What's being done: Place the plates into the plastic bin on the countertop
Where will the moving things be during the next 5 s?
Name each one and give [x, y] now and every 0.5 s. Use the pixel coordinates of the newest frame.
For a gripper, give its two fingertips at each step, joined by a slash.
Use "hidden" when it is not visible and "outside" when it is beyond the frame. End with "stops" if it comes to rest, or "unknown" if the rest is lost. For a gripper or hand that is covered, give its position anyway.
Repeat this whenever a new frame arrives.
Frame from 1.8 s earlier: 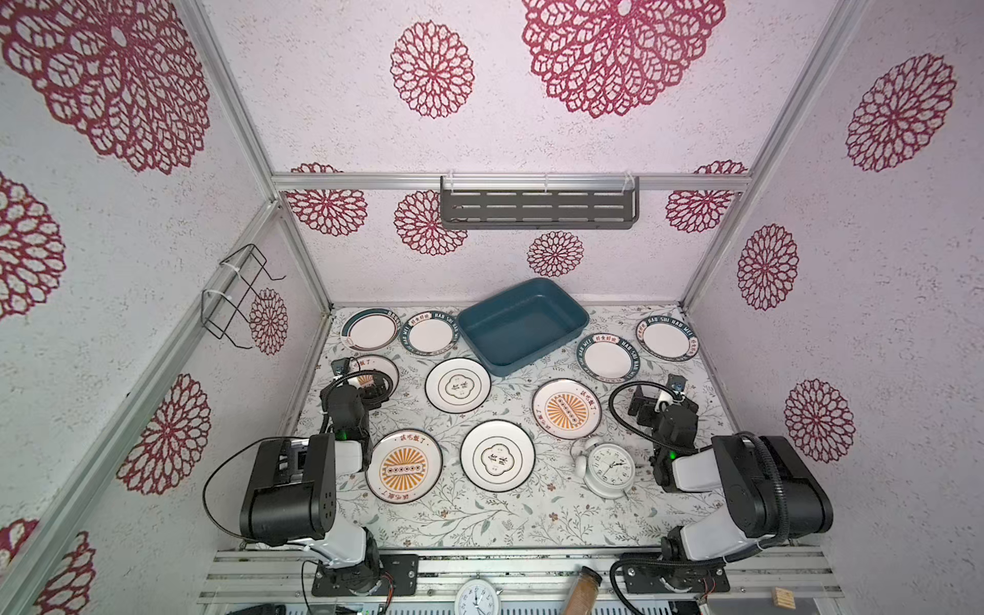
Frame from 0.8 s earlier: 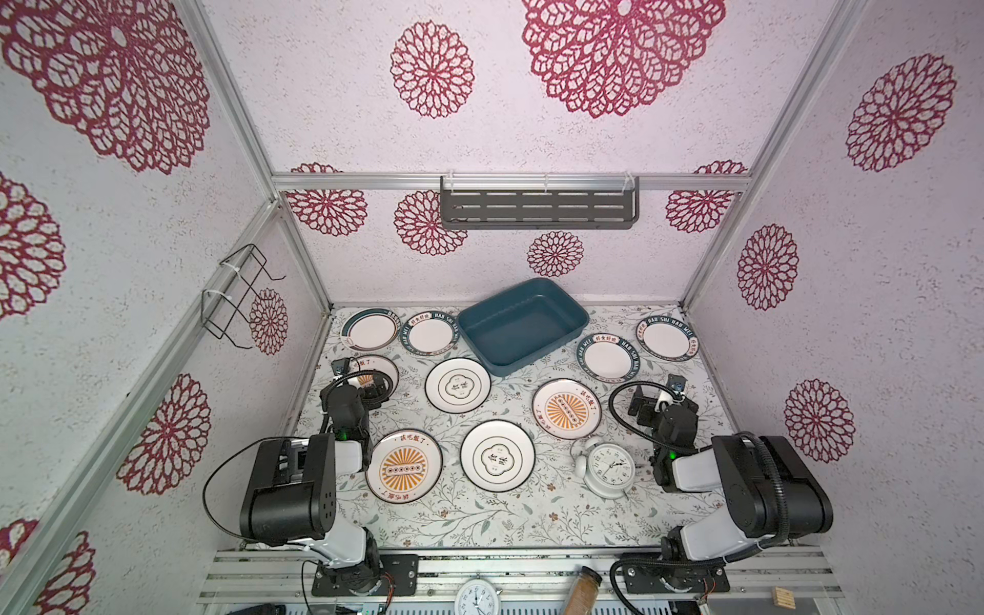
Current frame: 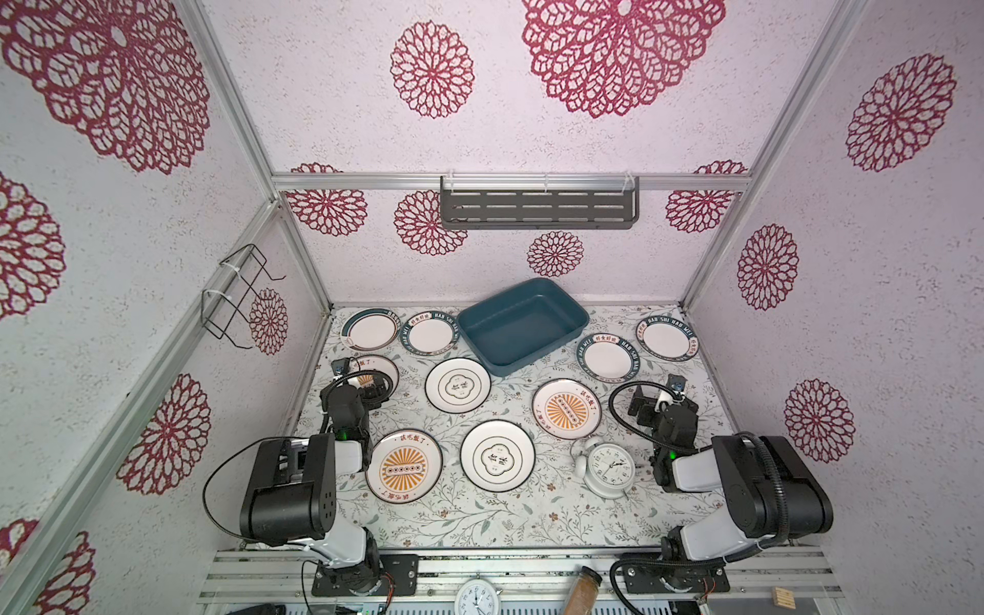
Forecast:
white plate with teal lettered rim: [666, 337] [666, 337] [666, 337] [666, 337] [666, 337] [666, 337] [666, 337] [666, 337] [669, 334] [667, 336] [638, 327]
robot's left gripper: [338, 382]/[375, 373] [341, 333]/[381, 323] [463, 360]/[490, 348] [480, 354]/[502, 344] [487, 325]/[516, 324] [534, 343]/[559, 346] [533, 342]/[559, 345] [529, 337]/[557, 341] [527, 341]/[556, 344] stops
robot's right gripper: [638, 388]/[678, 395] [643, 342]/[684, 352] [564, 379]/[590, 392] [542, 370]/[562, 378] [582, 337]/[611, 354] [660, 351]/[672, 383] [669, 348]/[666, 376] [671, 343]/[666, 364] [669, 357]/[668, 361] [671, 359]/[670, 361] [660, 353]/[660, 355]

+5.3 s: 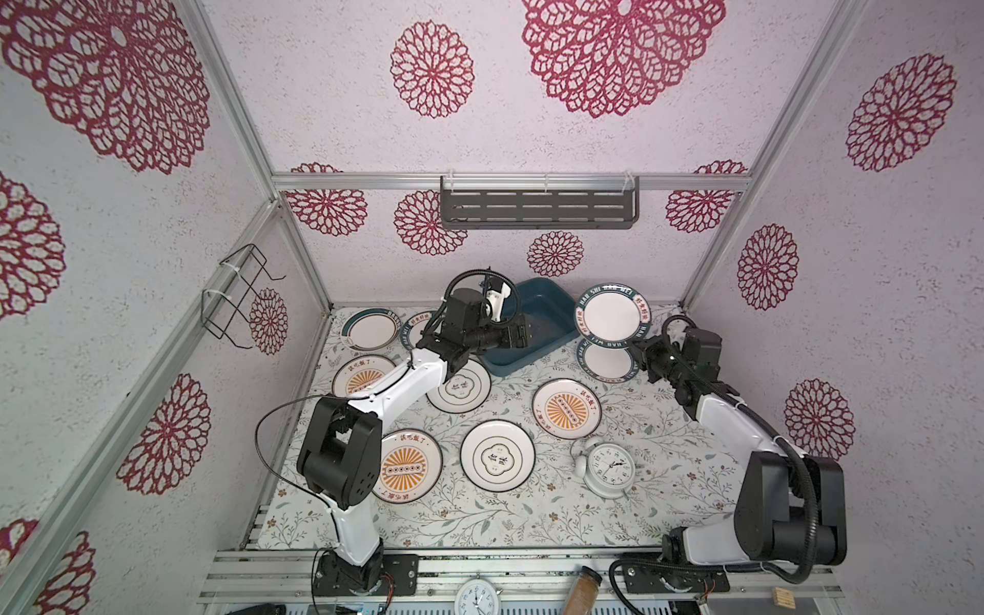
white plate with teal lettered rim: [612, 315] [563, 320] [555, 319] [545, 316] [528, 302] [517, 313] [518, 319] [523, 324] stops
robot's left gripper: [519, 328]/[545, 326] [512, 327]/[530, 319] [519, 328]/[527, 323] [522, 328]/[523, 327] [506, 312]/[507, 310] [498, 322]/[499, 321] [502, 326]/[503, 324] [504, 330]/[510, 323] [495, 338]/[510, 324] [492, 321]/[517, 309] [478, 309]/[506, 302]
robot's right gripper: [629, 340]/[629, 342] [586, 340]/[587, 342] [576, 337]/[577, 339] [571, 337]/[575, 343] [591, 323]/[611, 344] [623, 329]/[653, 349] [620, 336]/[650, 356] [622, 337]/[652, 358] [622, 339]/[651, 361] [622, 342]/[651, 365] [618, 352]/[648, 376]

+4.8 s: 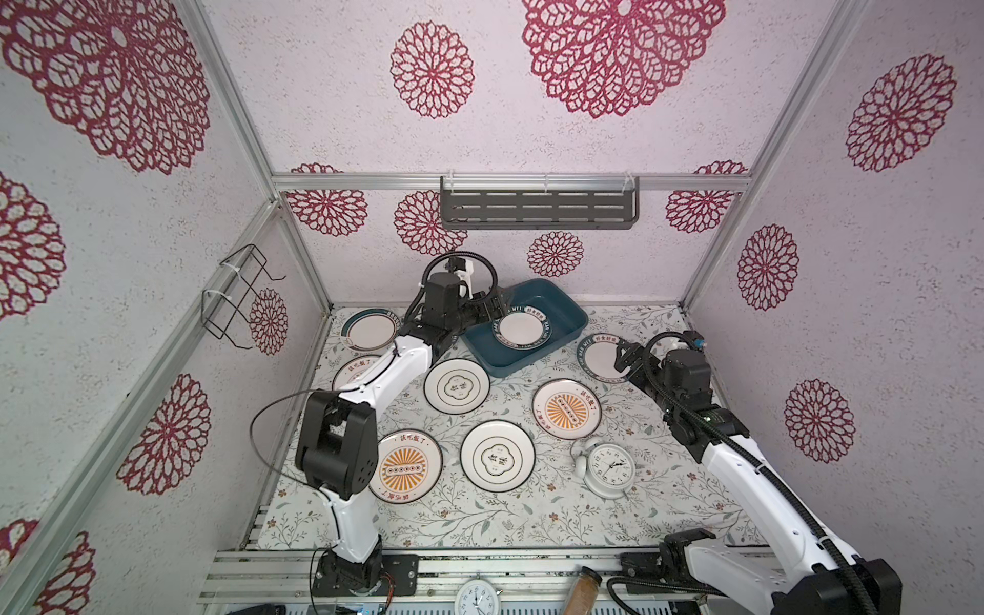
white plate with teal lettered rim: [607, 357] [607, 357] [607, 357] [607, 357] [607, 357] [607, 357] [607, 357] [607, 355] [614, 356] [603, 342] [572, 326]
robot's left gripper: [484, 302]/[512, 294] [479, 352]/[507, 346] [461, 346]/[493, 340] [460, 311]/[493, 307] [463, 334]/[493, 324] [472, 349]/[504, 338] [470, 350]/[502, 341] [465, 348]/[497, 338] [469, 344]/[501, 334] [491, 347]/[520, 337] [507, 337]/[534, 327]
robot's right gripper: [619, 347]/[648, 370] [615, 365]/[644, 389] [619, 370]/[649, 394] [630, 372]/[652, 401] [626, 371]/[636, 395] [627, 365]/[632, 382] [628, 367]/[632, 378] [628, 373]/[629, 375] [635, 375]/[636, 378] [642, 357]/[643, 359] [595, 333]/[596, 334]

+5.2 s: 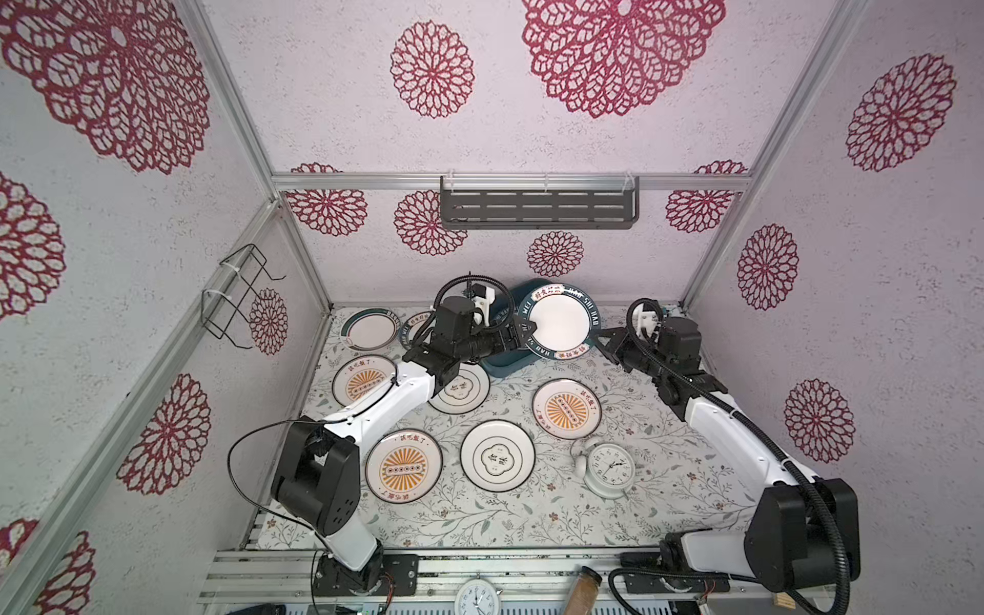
white plate with teal lettered rim: [560, 321] [557, 321] [555, 320] [549, 320] [530, 316] [521, 318] [518, 320] stops
robot's left gripper: [511, 336]/[536, 327] [524, 331]/[532, 327] [524, 328]/[526, 327] [518, 328]/[519, 327] [500, 320]/[501, 319] [498, 329]/[499, 327] [498, 322]/[500, 320] [499, 323]/[502, 320] [497, 331]/[507, 319] stops
robot's right gripper: [590, 332]/[591, 334] [588, 332]/[589, 334] [583, 322]/[592, 335] [593, 317]/[612, 334] [602, 321]/[625, 337] [616, 333]/[641, 351] [614, 338]/[639, 358] stops

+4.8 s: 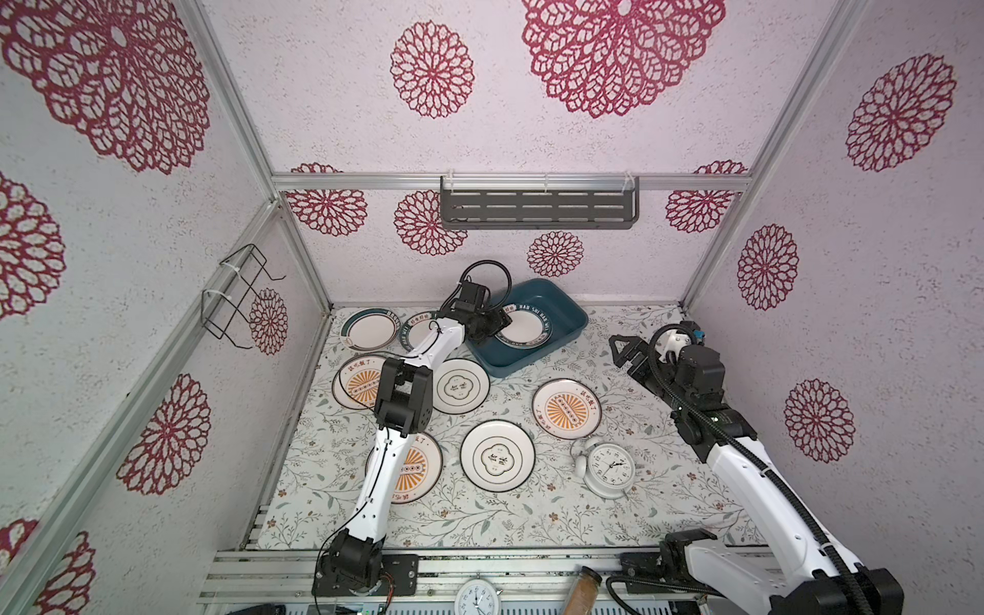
white plate with orange sunburst: [566, 407] [566, 407] [566, 407] [566, 407] [566, 407] [570, 400] [576, 391] [585, 364] [579, 343] [571, 337] [569, 339]
robot's left gripper: [494, 334]/[512, 320] [498, 333]/[516, 319] [487, 320]/[514, 307] [481, 323]/[509, 314] [494, 338]/[522, 333] [494, 336]/[522, 330] [491, 337]/[520, 332] [502, 334]/[530, 330] [522, 344]/[544, 339] [533, 340]/[540, 338] [535, 335]/[537, 335]
robot's right gripper: [611, 339]/[636, 359] [612, 338]/[637, 359] [607, 350]/[633, 370] [594, 385]/[620, 403] [585, 410]/[604, 423] [590, 414]/[592, 415] [595, 405]/[596, 406] [628, 367]/[630, 368] [614, 350]/[615, 351] [607, 345]/[608, 346] [599, 332]/[612, 348]

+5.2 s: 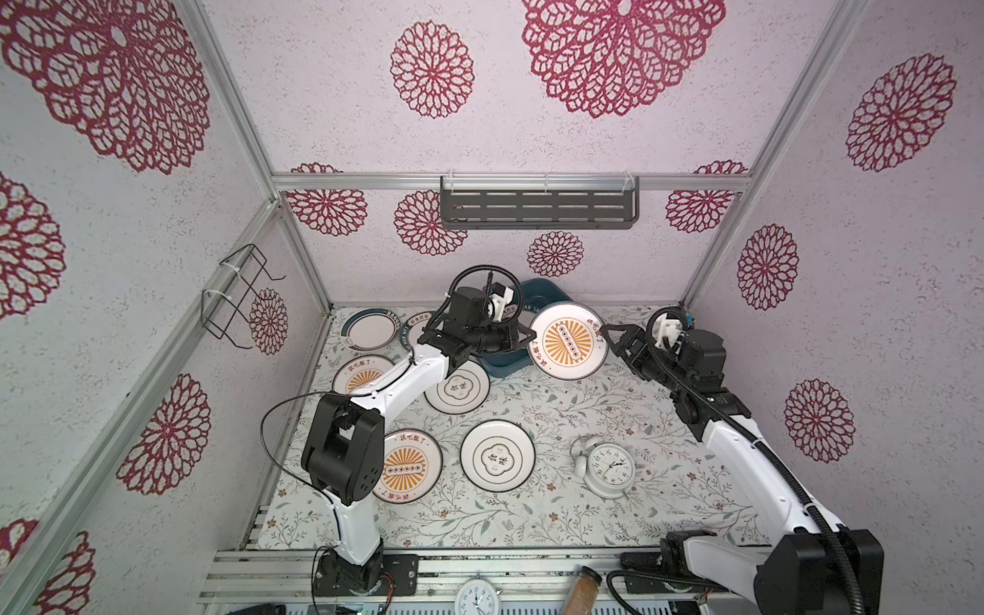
white plate with orange sunburst: [567, 340] [540, 331] [512, 315] [519, 307] [524, 316] [522, 320] stops
robot's left gripper: [534, 336]/[536, 335] [509, 322]/[511, 321] [487, 319]/[488, 318] [499, 310]/[500, 309] [501, 318]/[502, 316] [499, 325]/[504, 319] [496, 329]/[511, 316] [484, 321]/[509, 307] [470, 308]/[501, 297] [458, 348]/[489, 339] [456, 390]/[488, 382]
robot's right gripper: [601, 328]/[619, 346] [606, 331]/[626, 349] [608, 337]/[629, 355] [607, 339]/[628, 357] [607, 339]/[628, 358] [607, 337]/[628, 356] [606, 338]/[628, 357] [605, 343]/[629, 361] [588, 357]/[615, 371] [559, 390]/[585, 398] [528, 438]/[552, 442]

